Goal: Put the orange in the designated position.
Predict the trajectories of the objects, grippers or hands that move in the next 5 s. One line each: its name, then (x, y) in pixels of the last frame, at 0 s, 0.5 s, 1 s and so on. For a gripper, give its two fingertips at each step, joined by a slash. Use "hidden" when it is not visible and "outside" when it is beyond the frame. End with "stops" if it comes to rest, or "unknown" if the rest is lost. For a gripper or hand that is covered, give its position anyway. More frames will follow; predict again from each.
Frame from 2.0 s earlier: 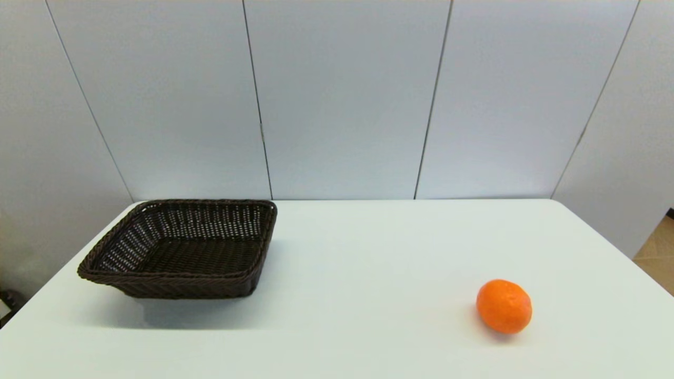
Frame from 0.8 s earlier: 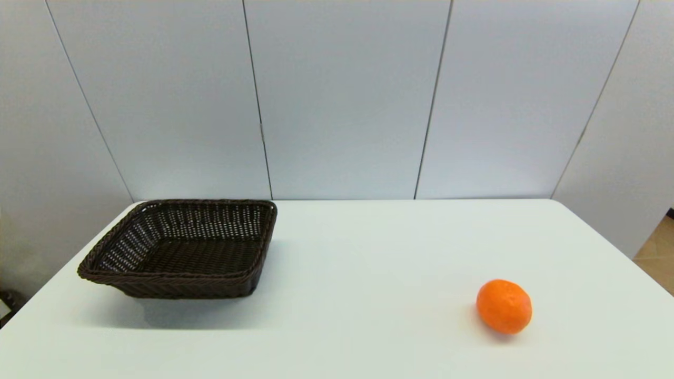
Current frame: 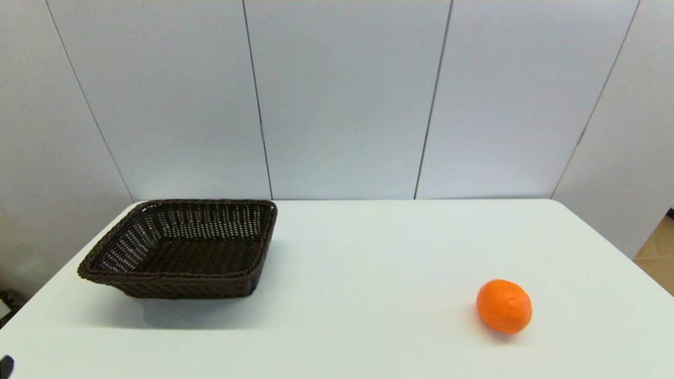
robot's left gripper: outside/(4, 348) outside/(36, 149) (187, 114)/(242, 153) (320, 124)/(374, 166) (414, 177)/(469, 230) (466, 227)/(520, 288) (481, 240)/(531, 300) (490, 241)/(535, 298) (489, 253)/(532, 309) (490, 256)/(531, 311) (488, 261)/(528, 315)

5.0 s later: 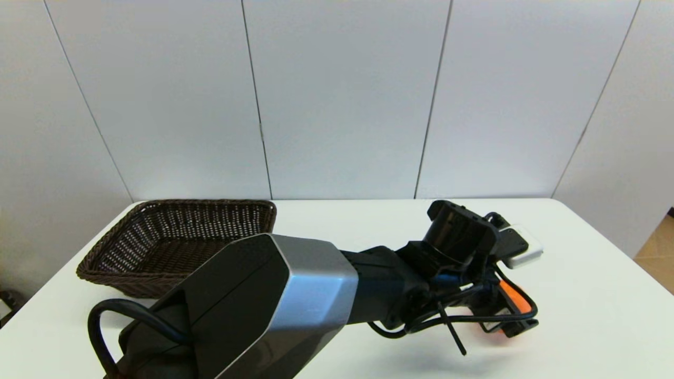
orange: (503, 306) (503, 306) (503, 306) (503, 306) (503, 306) (503, 306) (503, 306) (496, 286) (454, 229) (353, 189) (252, 150)
robot's left gripper: (488, 261)/(528, 315) (487, 265)/(527, 317) (489, 268)/(529, 320) (488, 270)/(528, 322) (486, 273)/(526, 325) (487, 274)/(526, 326) (492, 281)/(519, 318) (491, 273)/(517, 308) (449, 194)/(476, 223) (326, 122)/(346, 148) (246, 125)/(260, 151)

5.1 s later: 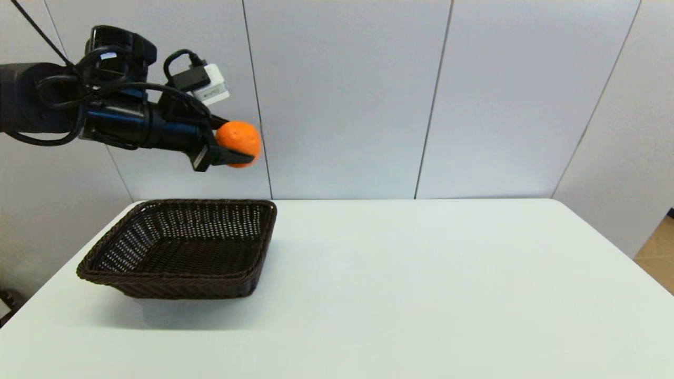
orange: (238, 144) (232, 155) (228, 164) (227, 170) (225, 176) (228, 180) (230, 182) (227, 177) (227, 160) (227, 173) (227, 179)
robot's left gripper: (240, 130)/(253, 156) (228, 146)/(237, 172) (234, 155)/(240, 180) (229, 160)/(233, 184) (231, 164)/(234, 188) (233, 169)/(236, 192) (234, 171)/(237, 194) (232, 165)/(235, 189) (229, 146)/(236, 169) (231, 163)/(237, 185) (231, 169)/(237, 190)

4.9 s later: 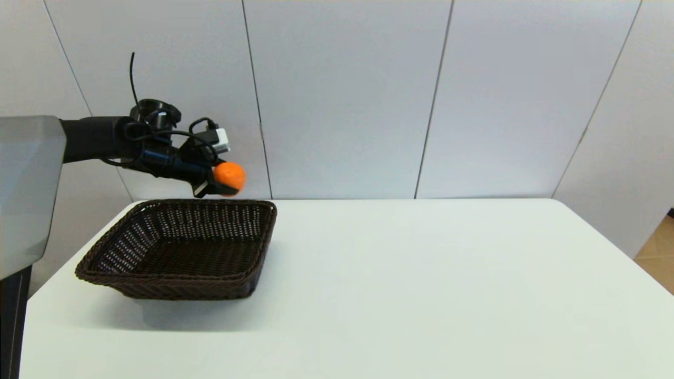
orange: (227, 179) (227, 181) (227, 181) (227, 193) (228, 213) stops
robot's left gripper: (231, 168)/(237, 189) (230, 170)/(237, 191) (230, 170)/(236, 191) (229, 169)/(237, 194) (227, 167)/(236, 196) (220, 154)/(231, 185) (180, 92)/(202, 129) (114, 23)/(154, 71) (46, 60)/(100, 114) outside/(51, 244) outside

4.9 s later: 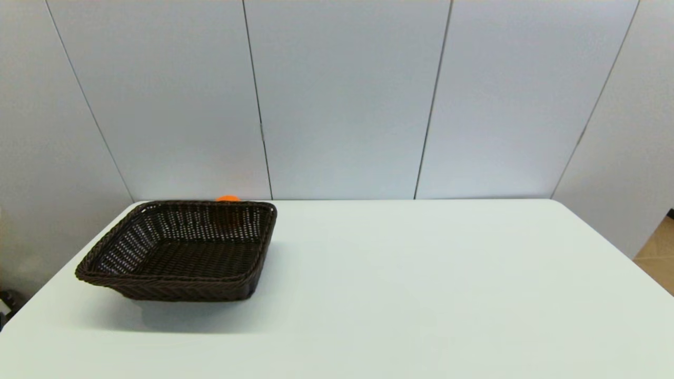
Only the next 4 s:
robot's left gripper: outside/(6, 309) outside outside outside outside stops

